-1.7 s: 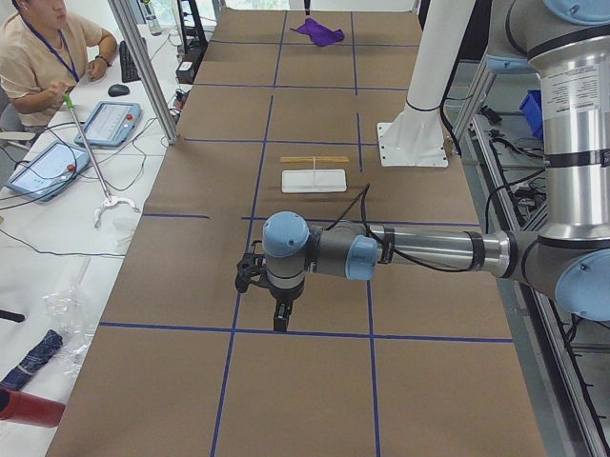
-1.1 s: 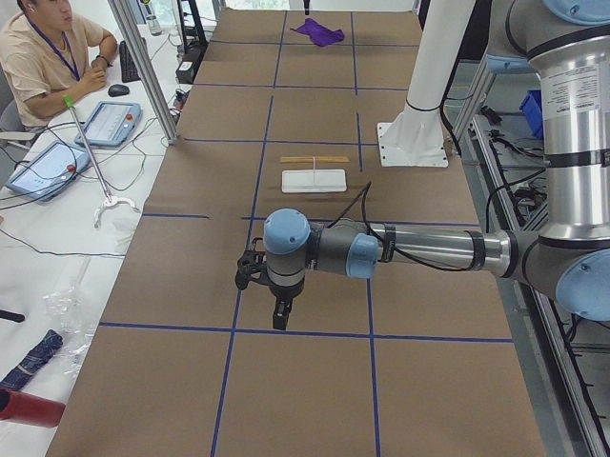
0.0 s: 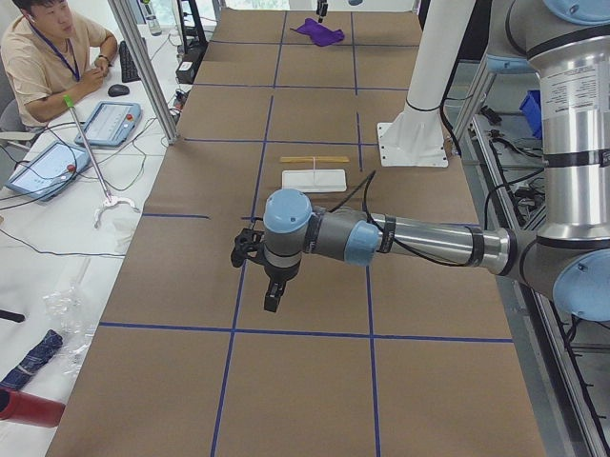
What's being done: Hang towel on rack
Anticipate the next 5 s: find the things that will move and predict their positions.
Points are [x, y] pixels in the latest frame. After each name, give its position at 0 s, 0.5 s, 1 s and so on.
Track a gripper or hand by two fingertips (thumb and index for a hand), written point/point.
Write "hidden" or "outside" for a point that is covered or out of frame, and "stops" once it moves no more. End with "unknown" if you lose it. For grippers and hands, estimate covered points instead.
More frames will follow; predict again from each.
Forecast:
purple towel: [318, 33] [318, 33] [318, 33] [318, 33] [314, 35] [309, 36] [295, 48] [279, 61] hidden hidden [292, 98]
hand on the left: [96, 70]/[103, 73] [97, 70]/[104, 73] [98, 70]/[104, 74] [98, 71]/[105, 75] [99, 71]/[105, 74] [99, 70]/[106, 73] [88, 55]/[94, 55] [74, 38]/[79, 35] [71, 32]/[76, 26] [77, 36]/[80, 27] [96, 61]/[102, 61]
robot's left gripper: [273, 307]/[284, 276] [270, 305]/[282, 274] [268, 303]/[281, 272] [268, 303]/[281, 272] [263, 298]/[278, 269] [246, 283]/[265, 256] [225, 260]/[248, 237] [232, 228]/[252, 204] [249, 185]/[261, 160] [269, 137]/[268, 117] [280, 116]/[275, 98]
robot's right gripper: [320, 25]/[318, 18] [330, 35]/[331, 28] [333, 39]/[335, 34] [334, 41]/[334, 38] [329, 38]/[329, 37] [312, 29]/[312, 29] [291, 18]/[291, 18] [277, 35]/[277, 35] [282, 60]/[282, 60] [290, 72]/[289, 72] [294, 75]/[294, 75]

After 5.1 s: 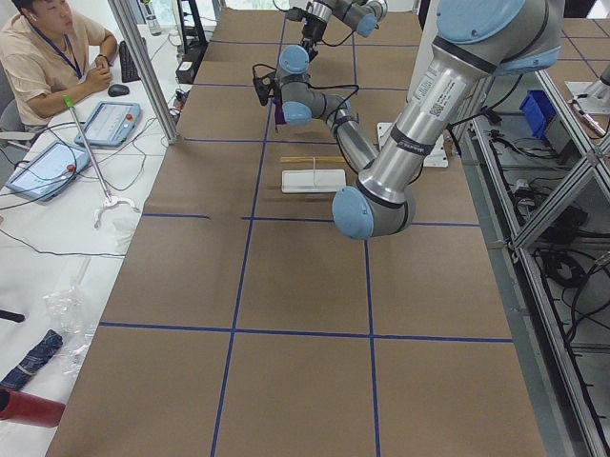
purple towel: [292, 98] [295, 98] [298, 99] [300, 100] [294, 109] [292, 121] [294, 136] [300, 160] [304, 166] [307, 170] [309, 169]
robot's left gripper: [282, 112]/[276, 96] [288, 107]/[282, 91] [293, 104]/[288, 91] [292, 97]/[291, 94] [292, 97]/[292, 96] [293, 98]/[293, 97] [297, 112]/[297, 111] [305, 154]/[305, 153] [307, 172]/[307, 171] [304, 179]/[308, 167] [282, 211]/[294, 190]
robot's right gripper: [296, 76]/[296, 76] [299, 75]/[299, 75] [300, 74]/[299, 74] [300, 74]/[300, 74] [302, 76]/[301, 76] [306, 75]/[299, 72] [300, 66]/[292, 60] [297, 54]/[289, 45] [298, 45]/[291, 34] [301, 41]/[295, 30] [306, 29]/[302, 18]

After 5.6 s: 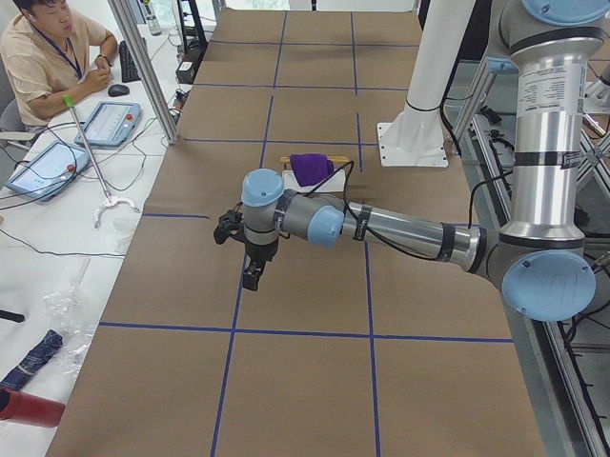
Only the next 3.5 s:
robot's left gripper: [254, 287]/[268, 261] [266, 318]/[275, 287] [275, 322]/[282, 289] [281, 328]/[289, 294] stops

